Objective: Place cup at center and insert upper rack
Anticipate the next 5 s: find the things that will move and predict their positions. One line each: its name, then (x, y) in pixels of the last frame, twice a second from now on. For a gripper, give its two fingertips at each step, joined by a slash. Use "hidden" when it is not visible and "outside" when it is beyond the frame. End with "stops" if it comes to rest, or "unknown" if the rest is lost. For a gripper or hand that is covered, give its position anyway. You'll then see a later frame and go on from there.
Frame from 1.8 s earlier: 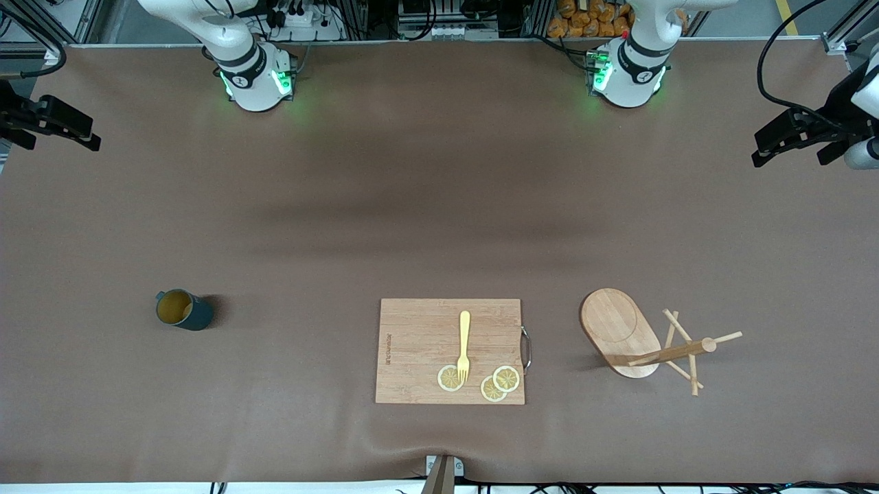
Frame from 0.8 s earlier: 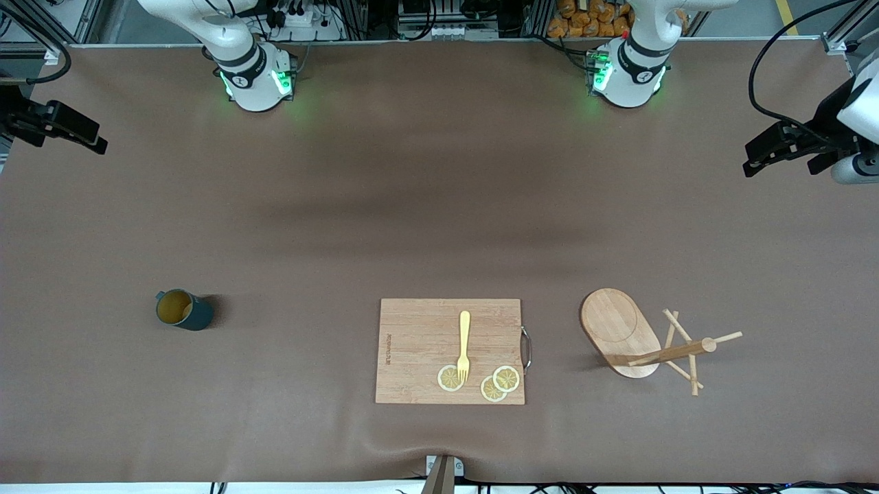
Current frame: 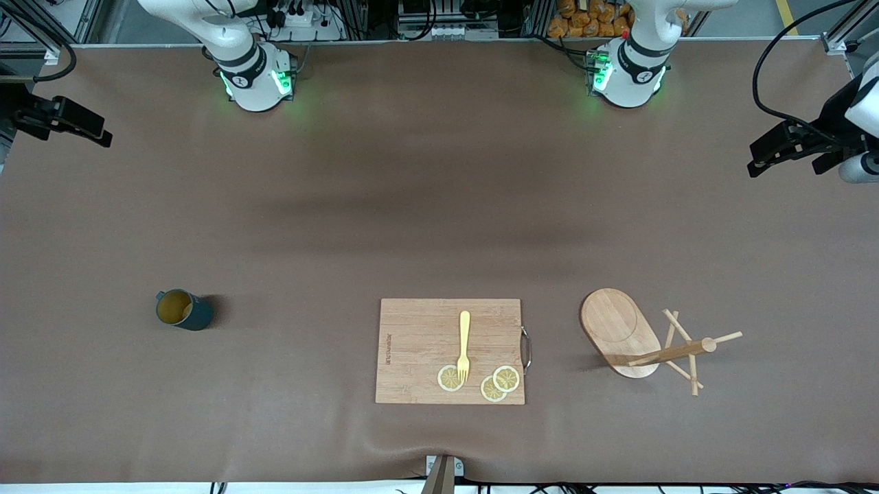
robot's left gripper: (752, 173)/(812, 170) (754, 177)/(813, 173) (753, 182)/(812, 179) (752, 185)/(811, 182) (754, 188)/(813, 185) (755, 190)/(814, 186) (755, 190)/(815, 187) (756, 190)/(815, 187) (751, 190)/(811, 187) (755, 193)/(814, 189) (746, 194)/(804, 191)
robot's right gripper: (50, 135)/(108, 141) (52, 134)/(109, 140) (51, 134)/(108, 140) (51, 134)/(108, 140) (51, 134)/(108, 140) (41, 133)/(98, 140) (44, 133)/(101, 140) (43, 133)/(100, 140) (43, 134)/(100, 140) (38, 137)/(96, 144) (34, 147)/(92, 154)

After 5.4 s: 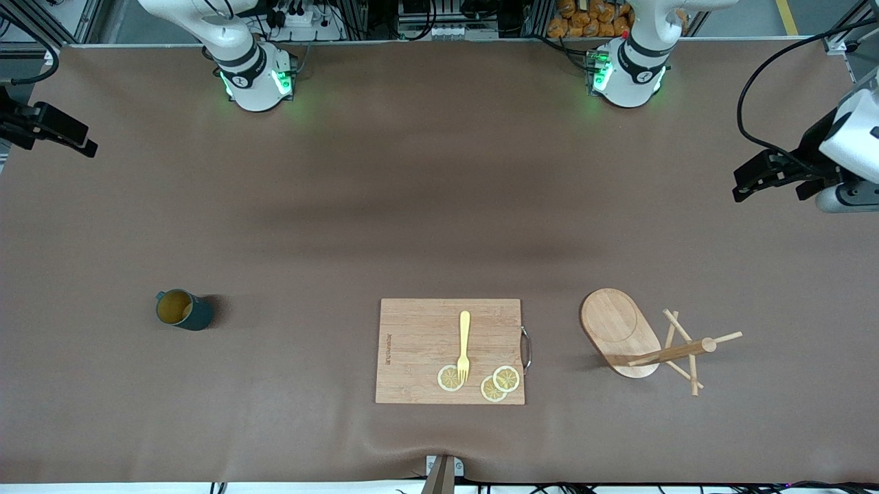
robot's left gripper: (736, 198)/(795, 196) (730, 199)/(788, 197) (703, 203)/(759, 200) (697, 209)/(753, 206) (697, 210)/(753, 206) (699, 210)/(754, 206) (701, 210)/(756, 206) (699, 210)/(755, 206) (696, 213)/(751, 209) (687, 219)/(741, 215) (686, 220)/(740, 216)
robot's right gripper: (34, 144)/(92, 151) (28, 138)/(87, 145) (30, 138)/(88, 145) (27, 131)/(86, 137) (25, 126)/(85, 132) (27, 126)/(88, 132) (84, 156)/(142, 156) (160, 264)/(206, 260) (149, 293)/(191, 287) (165, 310)/(204, 303) (183, 310)/(203, 306)

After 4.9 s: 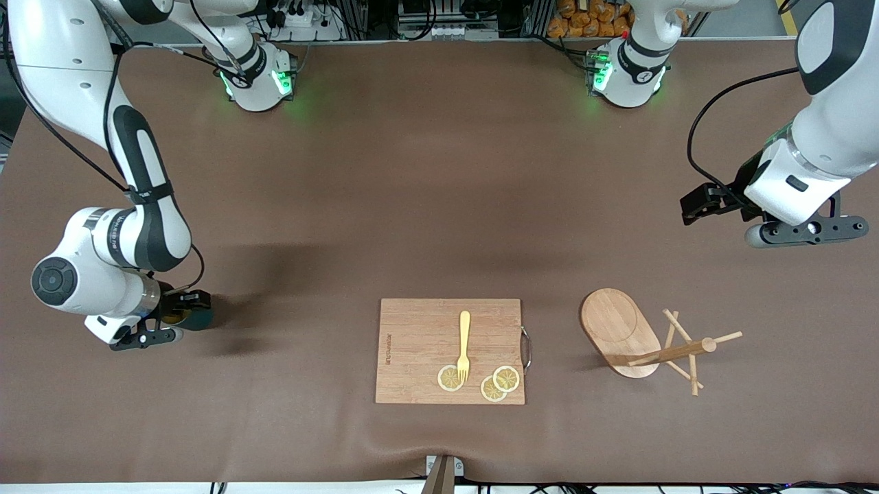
dark teal mug: (183, 310) (187, 312) (198, 313) (282, 292) (378, 240) (430, 201) (448, 190) stops
robot's left gripper: (686, 220)/(740, 216) (686, 220)/(740, 216) (687, 221)/(741, 216) (689, 221)/(743, 216) (690, 224)/(744, 219) (711, 235)/(761, 227) (716, 251)/(766, 243) (697, 252)/(743, 235) (657, 242)/(702, 222) (601, 217)/(642, 189) (540, 188)/(575, 155)
robot's right gripper: (177, 310)/(205, 305) (191, 309)/(193, 308) (198, 307)/(200, 306) (291, 283)/(293, 283) (390, 228)/(392, 228) (444, 188)/(446, 188) (463, 184)/(464, 184) (466, 181)/(467, 181) (457, 182)/(475, 182) (436, 191)/(476, 188) (281, 203)/(332, 203)

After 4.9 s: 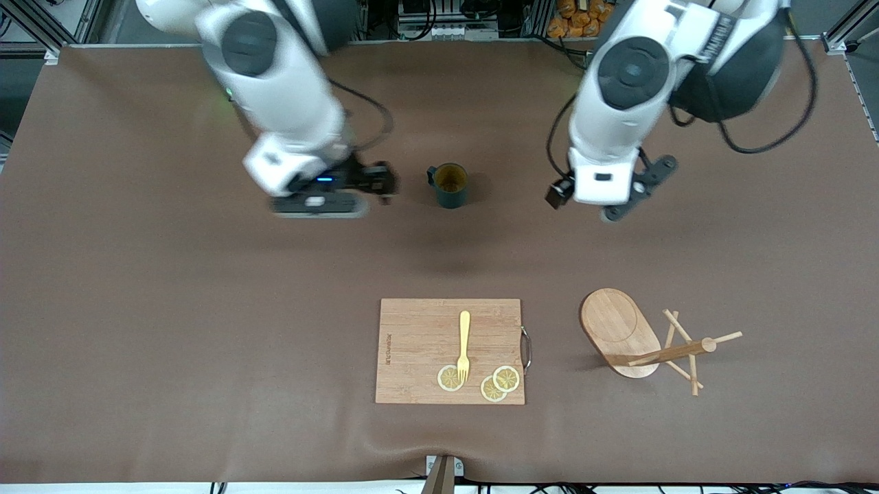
dark teal mug: (449, 185) (449, 185) (449, 185) (449, 185) (449, 185) (449, 185) (449, 185) (449, 186) (454, 193) (461, 201) (507, 231)
robot's left gripper: (562, 199)/(599, 167) (476, 166)/(504, 132) (431, 159)/(452, 126) (418, 169)/(438, 140) (418, 175)/(435, 148) (423, 171)/(433, 156) (427, 175)/(435, 162) (429, 173)/(433, 167) (421, 179)/(425, 172) (435, 183)/(440, 175) (489, 213)/(495, 205)
robot's right gripper: (337, 201)/(386, 200) (122, 202)/(175, 201) (3, 195)/(65, 192) (5, 186)/(65, 182) (17, 176)/(75, 173) (22, 177)/(79, 173) (22, 177)/(78, 174) stops

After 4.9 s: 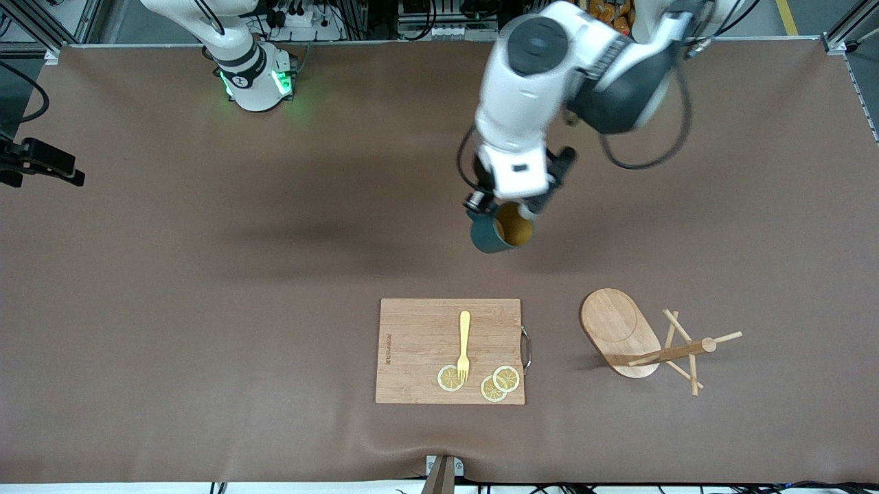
dark teal mug: (501, 228) (546, 249) (594, 255) (617, 260) (636, 266) (644, 279) (652, 293) (657, 300) (660, 303) (661, 308) (660, 311)
robot's left gripper: (480, 208)/(486, 200) (533, 232)/(538, 224) (594, 237)/(600, 229) (642, 242)/(646, 235) (649, 247)/(652, 240) (655, 263)/(657, 256) (672, 277)/(672, 270) (679, 282)/(678, 276) (684, 286)/(681, 279) (687, 290)/(684, 284) (684, 292)/(681, 286)

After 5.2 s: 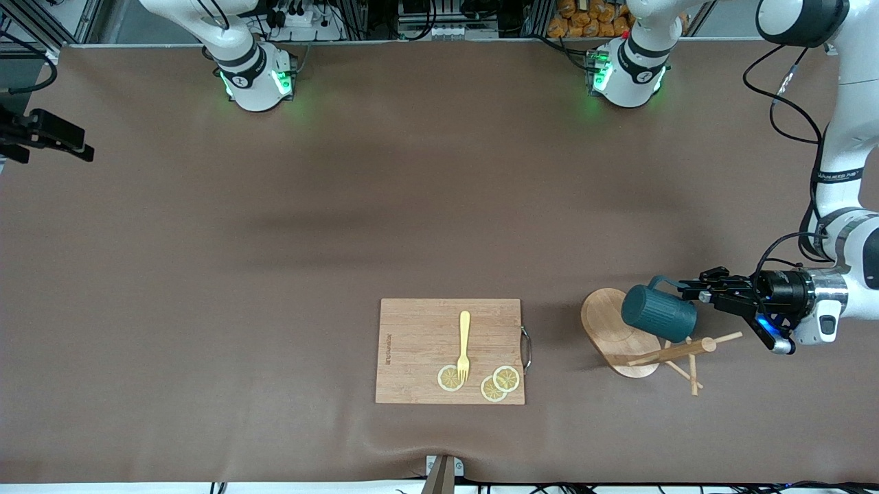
robot's left gripper: (684, 293)/(680, 287) (689, 294)/(684, 287) (690, 296)/(684, 290) (688, 299)/(681, 291) (711, 312)/(685, 286) (736, 313)/(701, 282) (789, 291)/(746, 260) (784, 241)/(762, 220) (755, 201)/(774, 187) (746, 171)/(793, 164) (750, 175)/(804, 168)

